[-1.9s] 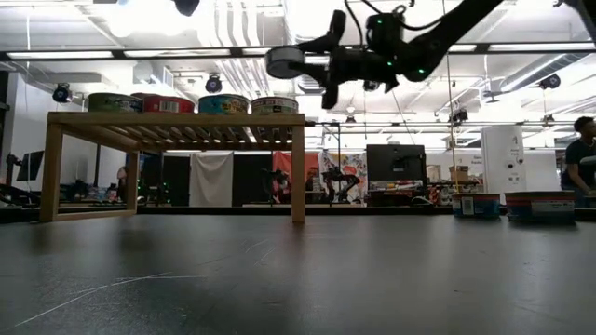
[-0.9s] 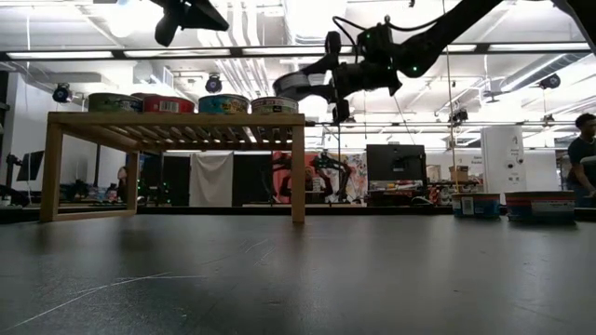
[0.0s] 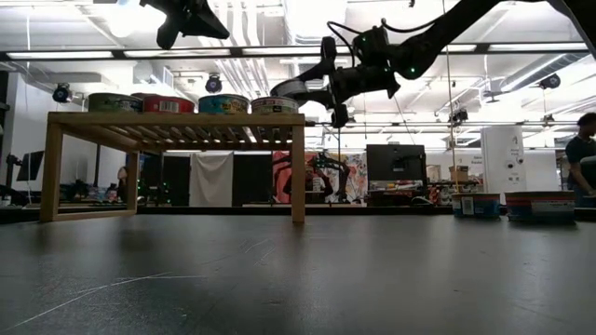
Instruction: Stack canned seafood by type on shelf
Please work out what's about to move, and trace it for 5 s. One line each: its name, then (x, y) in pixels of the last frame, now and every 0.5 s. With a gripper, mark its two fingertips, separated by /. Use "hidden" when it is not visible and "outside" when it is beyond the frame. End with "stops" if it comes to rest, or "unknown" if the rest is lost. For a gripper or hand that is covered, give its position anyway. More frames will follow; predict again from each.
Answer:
white and navy seafood can: (289, 94) (289, 94) (289, 95) (287, 94) (286, 93) (283, 91) (281, 92) (281, 94) (279, 96) stops
left gripper: (227, 38)/(230, 34) (227, 38)/(230, 34) (230, 37)/(232, 33) (238, 38)/(241, 34) (247, 37)/(250, 32) stops
right gripper: (292, 96)/(288, 80) (291, 96)/(288, 78) (290, 95)/(289, 75) (289, 93)/(288, 71) (288, 90)/(286, 65) (285, 88)/(283, 62) (280, 90)/(279, 63) (276, 92)/(276, 66) (273, 89)/(272, 64) (274, 80)/(273, 55) (288, 45)/(291, 17)

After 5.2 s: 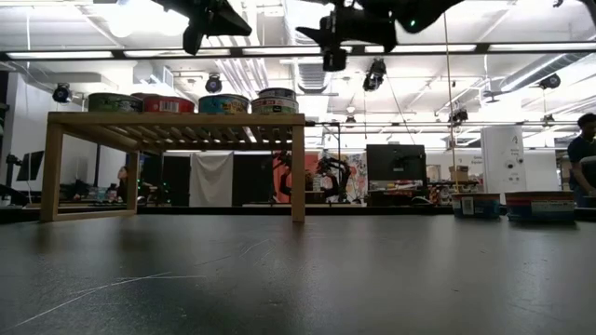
blue and red seafood can: (476, 206) (476, 206) (476, 206) (476, 206) (473, 206) (444, 207) (407, 209) (391, 210) stops
left gripper: (250, 35)/(252, 31) (250, 35)/(252, 31) (248, 30)/(250, 26) (245, 23)/(247, 18) (243, 19)/(246, 14) (243, 19)/(246, 14) (246, 17)/(249, 12) (253, 9)/(256, 5) outside (344, 82)/(349, 77) (381, 119)/(386, 112)
right gripper: (295, 29)/(299, 0) (394, 87)/(402, 77) (441, 138)/(450, 139) (456, 175)/(462, 175) (463, 194)/(467, 194) (438, 192)/(443, 192) (407, 174)/(413, 175) (400, 128)/(406, 130) (407, 120)/(412, 122) (426, 139)/(431, 141) (415, 154)/(421, 156)

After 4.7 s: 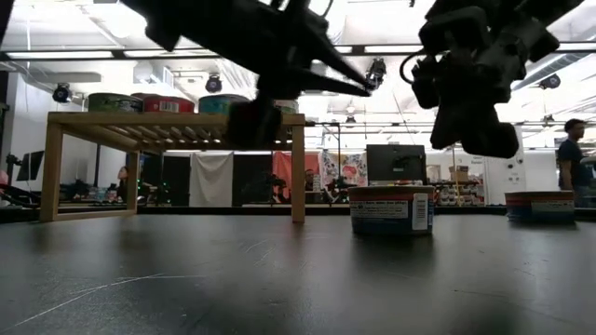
blue and red seafood can: (391, 210) (391, 210) (390, 207) (391, 204) (399, 198) (407, 193) (407, 190) (393, 191) (389, 191) (393, 191) (397, 191)
left gripper: (371, 95)/(374, 88) (386, 131)/(391, 124) (375, 128)/(379, 122) (363, 130)/(370, 120) (354, 153)/(376, 121) (345, 175)/(381, 122) (343, 178)/(386, 117) (349, 165)/(390, 108) (355, 172)/(399, 128) (364, 179)/(413, 158) (371, 183)/(424, 184)
right gripper: (432, 146)/(438, 149) (407, 157)/(413, 160) (409, 172)/(416, 175) (412, 185)/(421, 187) (426, 188)/(433, 188) (440, 191)/(445, 189) (436, 193)/(440, 189) (414, 187)/(415, 181) stops

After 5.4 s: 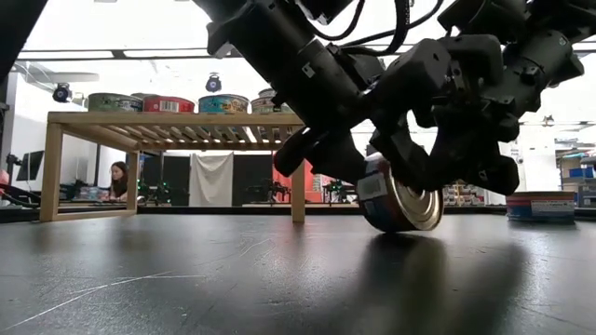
blue and red seafood can: (399, 191) (337, 139) (275, 87) (213, 34) (186, 44) (176, 54) (178, 50) hidden hidden hidden hidden
left gripper: (374, 185)/(425, 189) (316, 136)/(357, 135) (258, 88)/(289, 80) (200, 39)/(222, 26) (175, 48)/(195, 36) (165, 58)/(184, 46) (168, 55)/(185, 42) (197, 24)/(204, 15) outside outside outside
right gripper: (420, 188)/(419, 182) (409, 157)/(408, 151) (398, 126)/(396, 120) (386, 95)/(385, 89) (378, 100)/(377, 94) (351, 96)/(350, 90) (337, 92)/(335, 86) (332, 69)/(331, 65) outside outside outside

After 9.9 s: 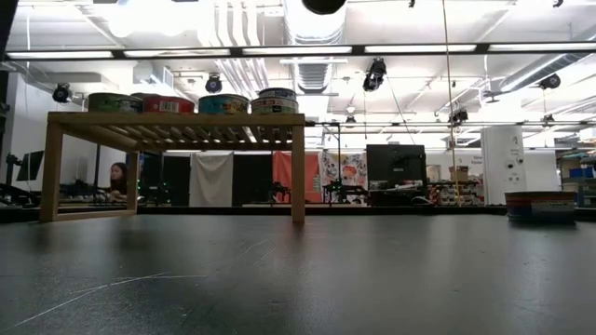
blue and red seafood can: (324, 1) (324, 1) (300, 5) (267, 11) (193, 31) (160, 63) (143, 47) (134, 61) (140, 62) (147, 66) (149, 70)
left gripper: outside outside outside (266, 6)/(268, 3) (193, 26)/(193, 15) (167, 61)/(158, 48) (148, 44)/(142, 33) (140, 59)/(133, 46) (145, 61)/(140, 47) (151, 65)/(149, 51) (153, 70)/(150, 55)

